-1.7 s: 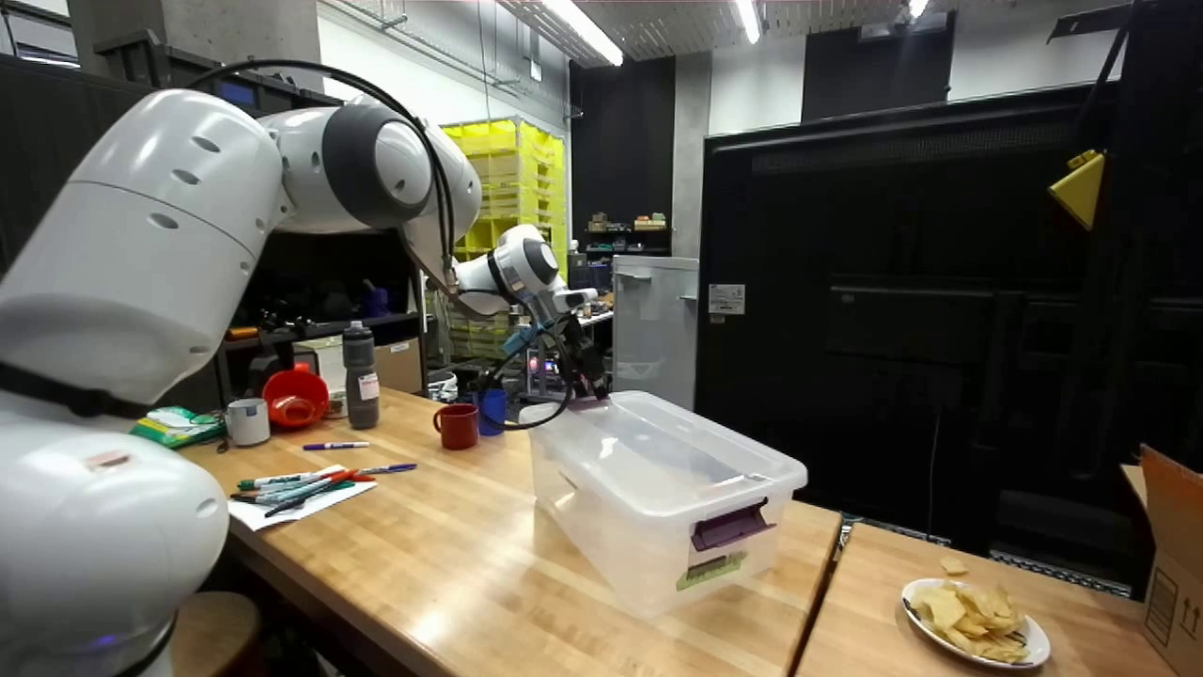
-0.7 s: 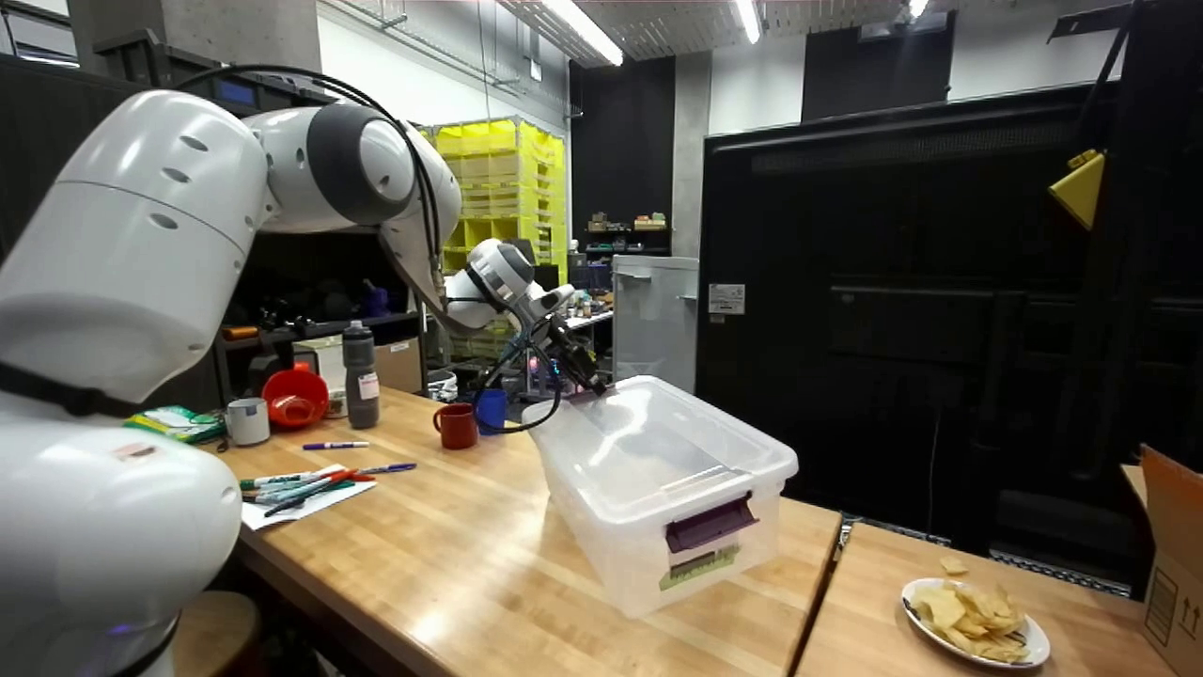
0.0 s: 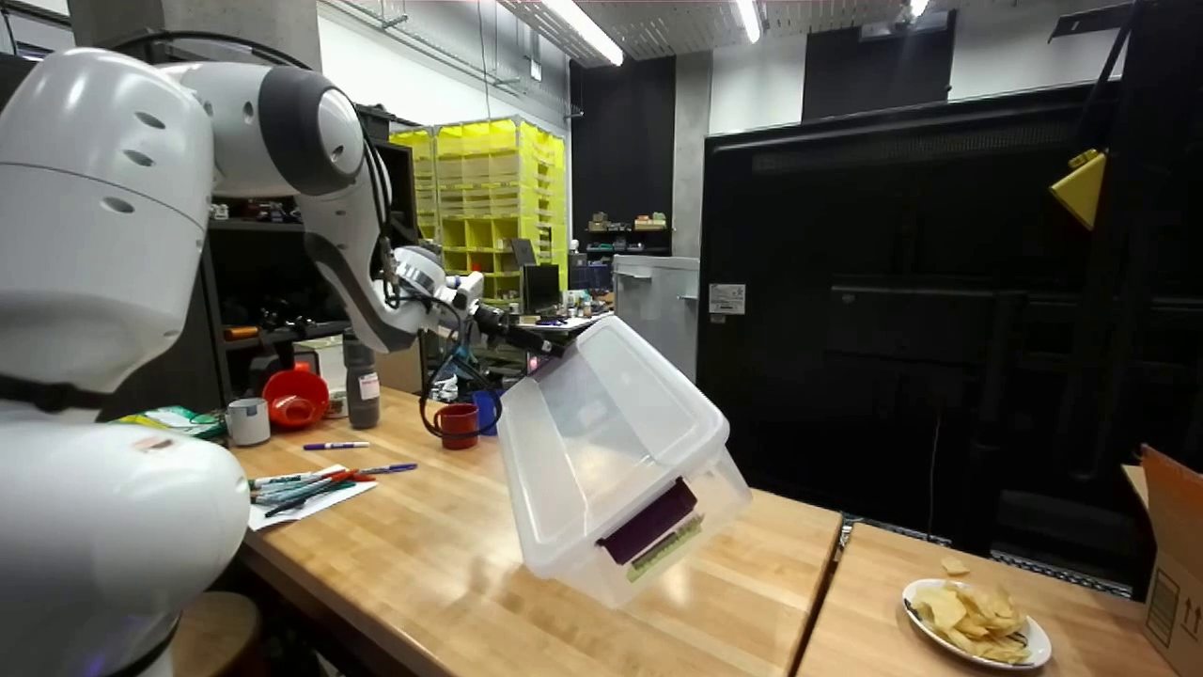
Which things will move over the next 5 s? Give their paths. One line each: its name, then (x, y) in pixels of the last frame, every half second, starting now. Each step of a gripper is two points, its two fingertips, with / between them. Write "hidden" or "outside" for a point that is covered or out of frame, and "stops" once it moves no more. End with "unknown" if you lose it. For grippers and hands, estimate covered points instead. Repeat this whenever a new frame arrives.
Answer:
clear plastic bin with purple latches: (622, 464) (629, 485) (635, 505) (640, 519) stops
clear plastic lid: (603, 438) (616, 449) (629, 461) (638, 468) stops
gripper: (565, 352)/(566, 354) (549, 342)/(555, 345) (536, 316)/(545, 321) (515, 288)/(529, 293) (528, 304)/(537, 311) (546, 300)/(547, 307) (565, 305)/(558, 308) (576, 346)/(567, 344) (560, 367)/(553, 363) (537, 351)/(527, 356) (534, 384)/(520, 392)

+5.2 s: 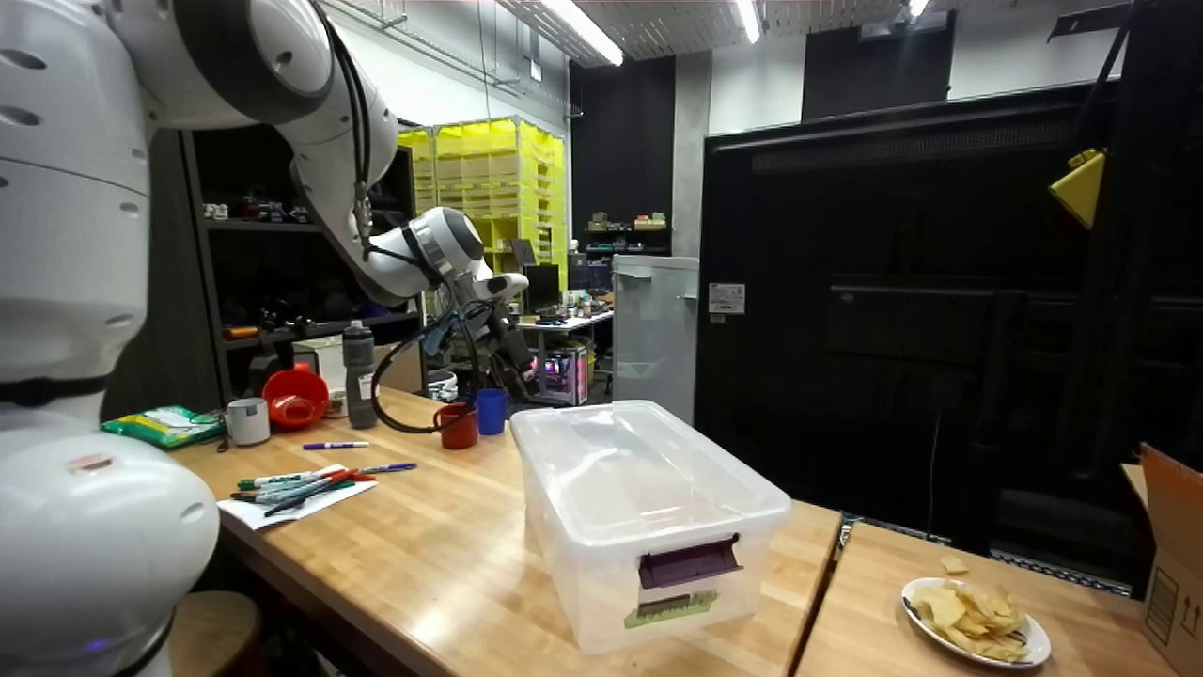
gripper: (536, 395)/(522, 403) (532, 398)/(518, 408) (522, 381)/(509, 393) (541, 384)/(528, 395) (557, 390)/(545, 400) (564, 401)/(553, 411) (564, 408)/(558, 413) (562, 410)/(562, 410) (557, 406)/(551, 412) (542, 404)/(535, 414) (545, 401)/(541, 413)

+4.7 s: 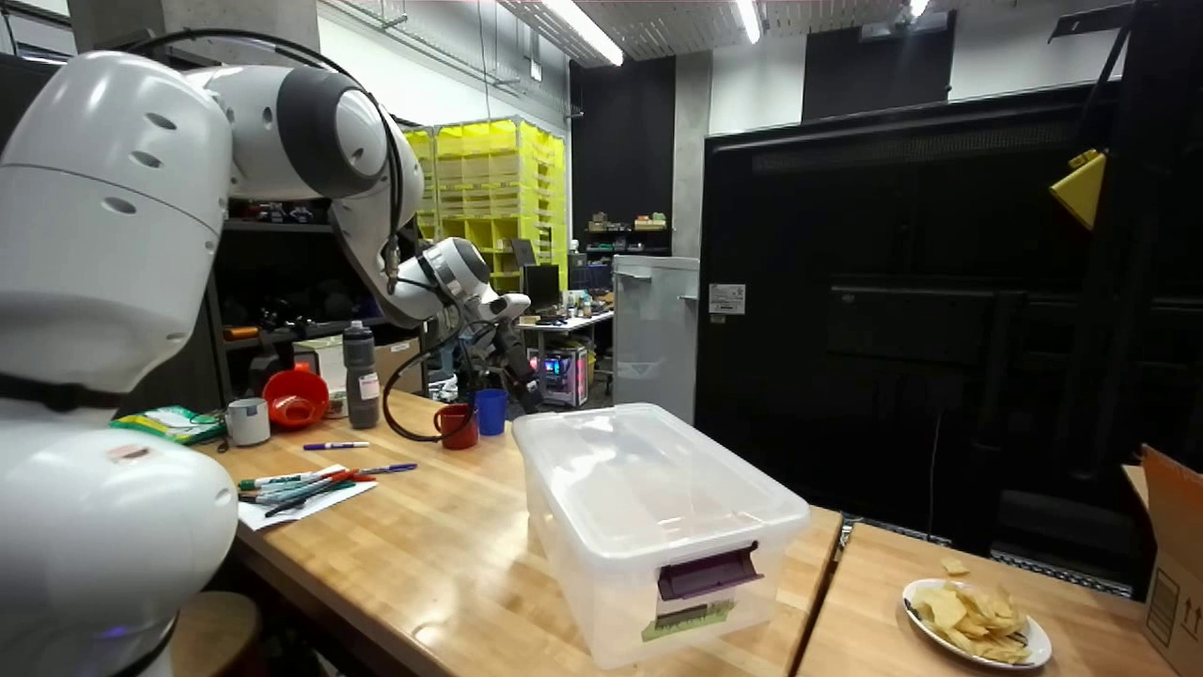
clear plastic lid: (650, 476) (652, 477) (653, 477) (655, 479) (657, 480) (661, 483) (665, 483) (669, 479) (672, 471) (669, 459) (656, 437)
gripper: (541, 404)/(535, 414) (546, 401)/(543, 413) (548, 401)/(549, 415) (548, 402)/(550, 417) (544, 407)/(546, 423) (547, 419)/(548, 429) (550, 422)/(550, 429) (551, 417)/(552, 424) (552, 403)/(553, 409) (552, 381)/(554, 387) (543, 342)/(546, 347)

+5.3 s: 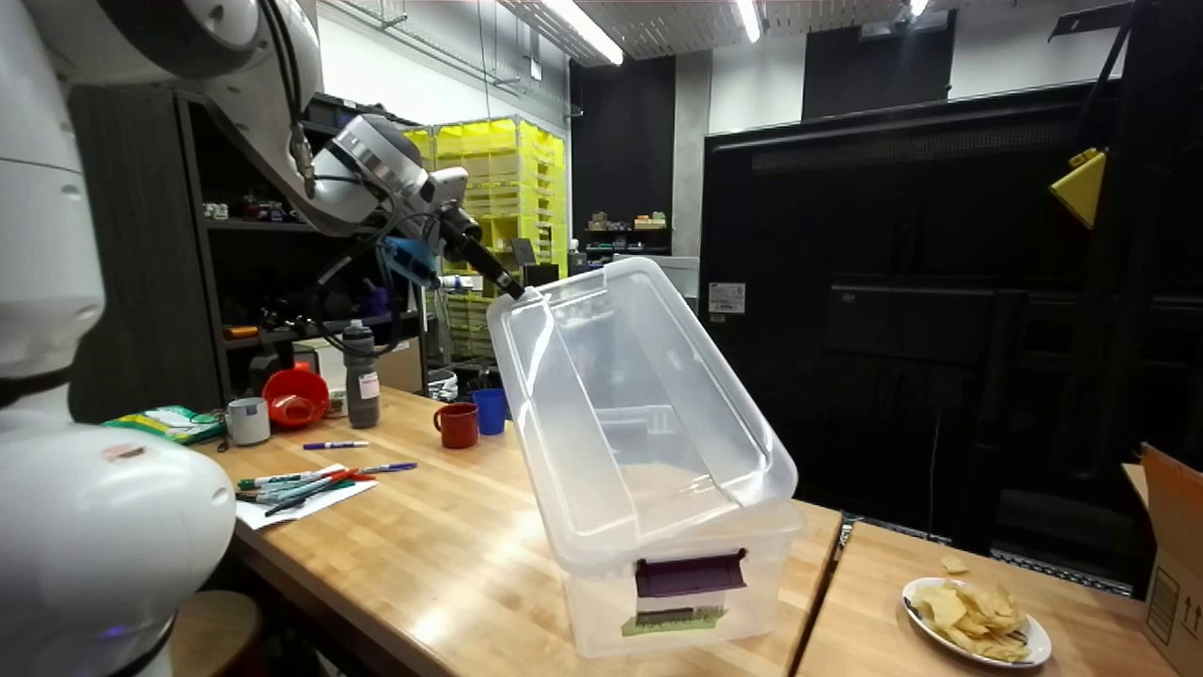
clear plastic lid: (637, 410) (625, 380) (622, 397) (622, 409) (636, 420) (651, 430) (649, 447) (627, 485) stops
gripper: (523, 296)/(527, 300) (504, 239)/(512, 243) (496, 253)/(502, 261) (493, 260)/(498, 271) (504, 274)/(500, 284) (530, 283)/(522, 293) (526, 280)/(518, 292) (471, 260)/(465, 274) (479, 263)/(470, 285) (511, 314)/(499, 344) (484, 347)/(476, 377)

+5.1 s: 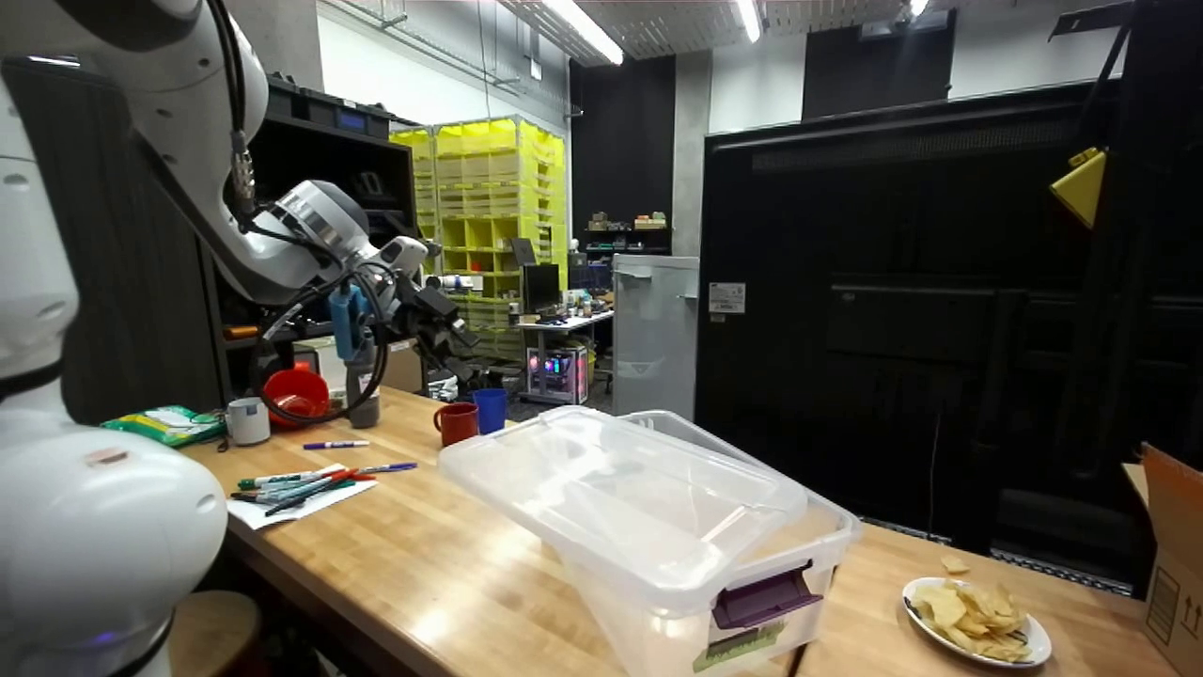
clear plastic bin with purple latches: (679, 538) (679, 538) (679, 538) (679, 538) (679, 538) (679, 538) (679, 538) (679, 538) (679, 538) (671, 521) (663, 503)
clear plastic lid: (626, 491) (626, 491) (626, 491) (626, 491) (626, 491) (626, 491) (626, 490) (626, 489) (624, 486) (604, 456) (563, 417)
gripper: (478, 347)/(471, 377) (457, 347)/(452, 379) (476, 358)/(470, 388) (494, 353)/(488, 382) (528, 366)/(521, 393) (550, 380)/(544, 406) (572, 390)/(568, 416) (588, 408)/(585, 426) (586, 405)/(585, 417) (562, 361)/(563, 370) (500, 312)/(504, 320)

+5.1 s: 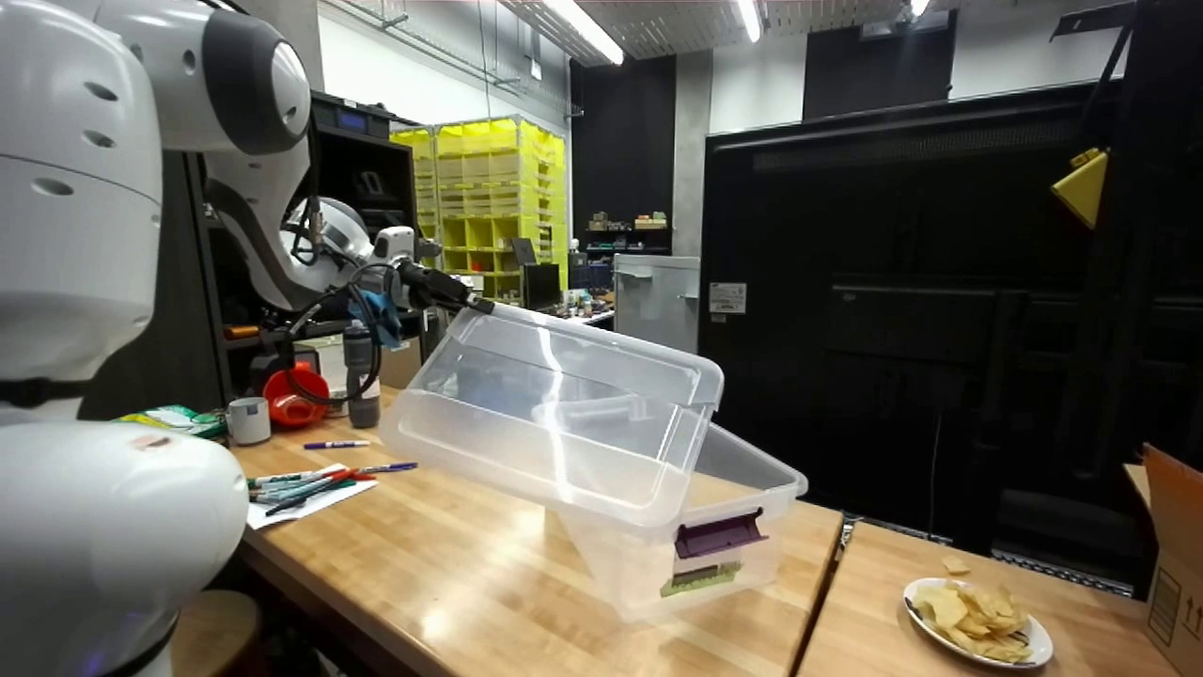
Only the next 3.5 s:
clear plastic lid: (556, 412) (572, 399) (611, 418) (585, 496) (533, 577) (514, 589) (495, 601) (485, 607)
gripper: (494, 309)/(498, 317) (487, 281)/(494, 285) (510, 274)/(521, 274) (529, 291)/(545, 288) (507, 299)/(538, 293) (501, 339)/(515, 336) (509, 365)/(509, 364) (509, 364)/(509, 364)

